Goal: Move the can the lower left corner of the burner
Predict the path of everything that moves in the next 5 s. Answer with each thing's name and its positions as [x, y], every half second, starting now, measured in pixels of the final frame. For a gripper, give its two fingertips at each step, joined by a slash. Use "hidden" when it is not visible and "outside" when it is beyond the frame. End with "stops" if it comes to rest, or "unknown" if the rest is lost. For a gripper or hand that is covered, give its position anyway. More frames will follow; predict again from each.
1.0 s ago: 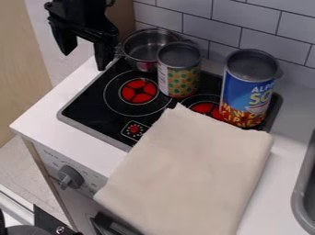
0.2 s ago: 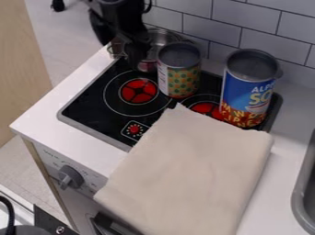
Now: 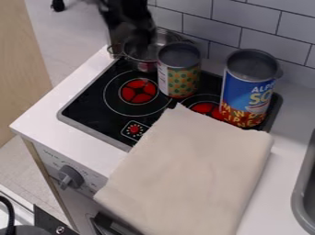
small green and orange patterned can: [179, 70] [179, 70] [179, 70] [179, 70] [179, 70] [179, 70] [177, 72] [171, 79] [165, 83] [161, 86] [152, 85]
black robot gripper: [114, 32]/[141, 58] [151, 17]/[173, 44] [170, 18]/[191, 42] [181, 25]/[203, 46] [186, 33]/[209, 53] [190, 44]/[215, 62] [192, 51]/[218, 68] [188, 59]/[213, 78] [182, 65]/[201, 84] [176, 70]/[192, 91] [167, 68]/[183, 91]

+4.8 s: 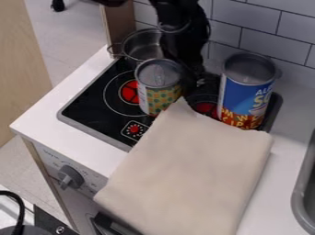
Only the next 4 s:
small green and orange patterned can: [159, 87] [141, 81] [133, 82] [122, 86] [109, 90] [96, 93] [89, 95] [82, 96] [79, 96]
black robot gripper: [173, 72]/[189, 94] [157, 62]/[173, 86] [146, 62]/[162, 88] [133, 66]/[149, 92] [121, 70]/[136, 95] [109, 74]/[123, 98] [104, 68]/[118, 91] [100, 60]/[115, 82] [98, 55]/[114, 76]

